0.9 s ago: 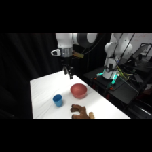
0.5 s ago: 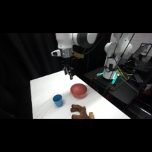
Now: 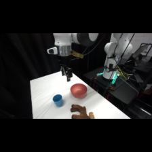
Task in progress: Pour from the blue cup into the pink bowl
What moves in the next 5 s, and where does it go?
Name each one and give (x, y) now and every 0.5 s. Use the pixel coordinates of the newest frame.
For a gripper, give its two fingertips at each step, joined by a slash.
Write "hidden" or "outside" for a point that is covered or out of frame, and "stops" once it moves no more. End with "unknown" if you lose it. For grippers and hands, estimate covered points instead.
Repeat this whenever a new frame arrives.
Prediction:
blue cup: (58, 100) (58, 100) (58, 100) (58, 100) (58, 100) (57, 100) (57, 95) (58, 86) (70, 84) (82, 83) (81, 80)
gripper: (64, 75)/(69, 81) (57, 87)/(60, 96) (59, 94)/(61, 104) (58, 97)/(60, 106) (59, 99)/(61, 108) (59, 105)/(59, 107) (56, 102)/(56, 102) (58, 89)/(58, 90) (74, 87)/(74, 88) (84, 84)/(84, 84) (83, 80)/(83, 80)

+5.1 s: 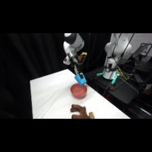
blue cup: (81, 79) (80, 77) (76, 78) (71, 79) (64, 81) (58, 85) (60, 94) (60, 97) (60, 100) stops
gripper: (82, 79)/(83, 78) (83, 74)/(83, 74) (77, 78)/(78, 78) (73, 80)/(73, 80) (65, 82)/(66, 82) (59, 87)/(59, 87) (61, 98)/(61, 99) (61, 103)/(61, 103) (61, 105)/(61, 105) (61, 101)/(61, 105) (58, 93)/(59, 102)

